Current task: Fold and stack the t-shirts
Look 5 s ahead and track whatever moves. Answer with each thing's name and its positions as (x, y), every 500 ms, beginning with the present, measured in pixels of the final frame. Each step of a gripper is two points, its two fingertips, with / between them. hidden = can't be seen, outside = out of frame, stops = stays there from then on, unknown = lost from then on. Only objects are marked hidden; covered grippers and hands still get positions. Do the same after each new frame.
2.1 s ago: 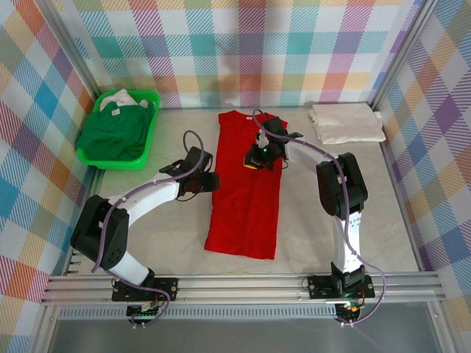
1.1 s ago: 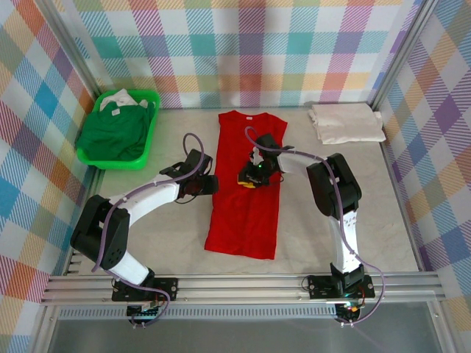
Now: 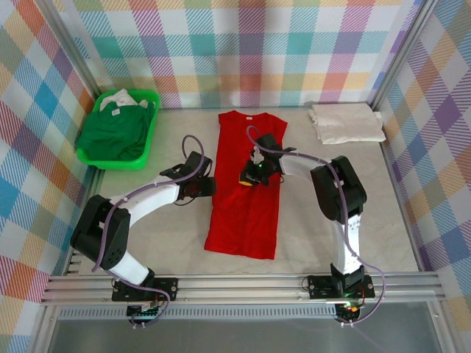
red t-shirt: (247, 185) (247, 185) (247, 185) (247, 184) (246, 178) stops
robot's left gripper: (198, 188)/(211, 187) (197, 188)/(211, 187) (203, 177)/(218, 177) (232, 152)/(243, 152) (230, 140)/(240, 137) (215, 145)/(231, 143) (203, 232)/(218, 230) (208, 235)/(220, 233) (216, 236)/(220, 235) (217, 235)/(217, 235) (216, 232)/(216, 232)
robot's right gripper: (241, 181)/(241, 181) (248, 176)/(248, 176) (248, 177)/(254, 180) (274, 158)/(274, 158) (264, 143)/(264, 143) (264, 151)/(271, 155) (276, 222)/(285, 227) (273, 223)/(282, 228) (273, 225)/(281, 230) (270, 233)/(276, 237) (272, 234)/(272, 234)

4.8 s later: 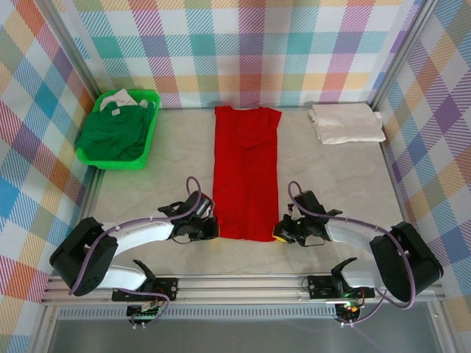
red t-shirt: (246, 173) (245, 181) (245, 179) (245, 169) (245, 159) (245, 157) (245, 158) (245, 164) (245, 176) stops
robot's left gripper: (217, 233)/(217, 233) (216, 247)/(216, 247) (212, 231)/(213, 231) (219, 181)/(219, 181) (218, 167)/(219, 167) (202, 149)/(214, 146) (219, 187)/(228, 186) (217, 201)/(226, 199) (199, 212)/(211, 208) (203, 220)/(214, 216) (206, 221)/(210, 219)
robot's right gripper: (273, 235)/(274, 236) (273, 246)/(273, 246) (277, 227)/(277, 227) (276, 180)/(276, 180) (271, 161)/(272, 162) (278, 148)/(283, 151) (264, 183)/(266, 184) (264, 201)/(265, 202) (271, 204)/(275, 206) (271, 207)/(276, 210) (273, 210)/(279, 213)

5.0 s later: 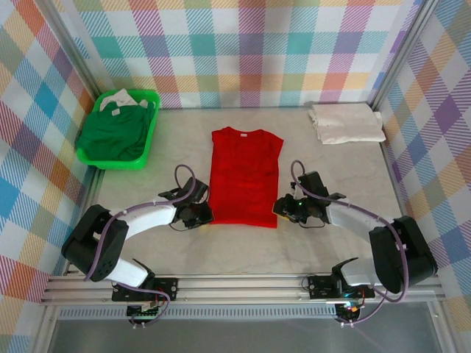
red t-shirt: (244, 177) (246, 176) (246, 178) (246, 180) (245, 183) (245, 182) (244, 176) (245, 170) (245, 167) stops
robot's left gripper: (207, 220)/(210, 219) (212, 217)/(215, 217) (214, 217)/(214, 217) (214, 217)/(214, 217) (212, 216)/(212, 216) (209, 238)/(209, 238) (209, 197)/(209, 197) (212, 151)/(212, 151) (206, 123)/(217, 120) (221, 167)/(230, 166) (215, 173)/(225, 172)
robot's right gripper: (273, 211)/(279, 214) (275, 214)/(280, 217) (274, 219)/(281, 223) (276, 223)/(277, 223) (276, 221)/(276, 221) (280, 241)/(280, 241) (279, 200)/(279, 200) (279, 153)/(279, 153) (275, 127)/(280, 130) (259, 165)/(263, 167) (262, 174)/(267, 177)

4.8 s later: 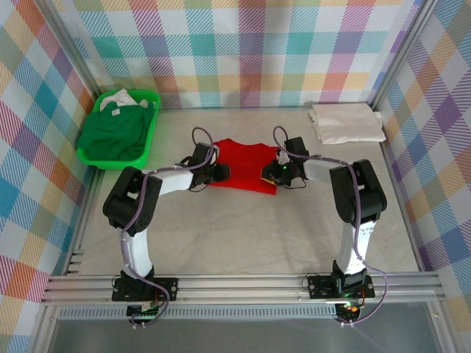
red t-shirt: (244, 166) (244, 166) (244, 166) (245, 165) (254, 156) (297, 121) (311, 120) (337, 111) (338, 117) stops
robot's left gripper: (218, 174)/(226, 173) (214, 164)/(224, 163) (213, 170)/(222, 169) (213, 170)/(222, 169) (205, 160)/(218, 157) (212, 153)/(226, 154) (214, 159)/(229, 163) (214, 163)/(230, 167) (216, 163)/(232, 166) (206, 155)/(226, 159) (151, 161)/(180, 157)
robot's right gripper: (261, 177)/(264, 179) (271, 158)/(281, 165) (268, 164)/(278, 170) (263, 164)/(265, 165) (271, 146)/(272, 147) (307, 105)/(308, 105) (324, 104)/(325, 103) (347, 93)/(348, 93) (357, 91)/(362, 88) (354, 98)/(372, 92) (319, 126)/(347, 125)

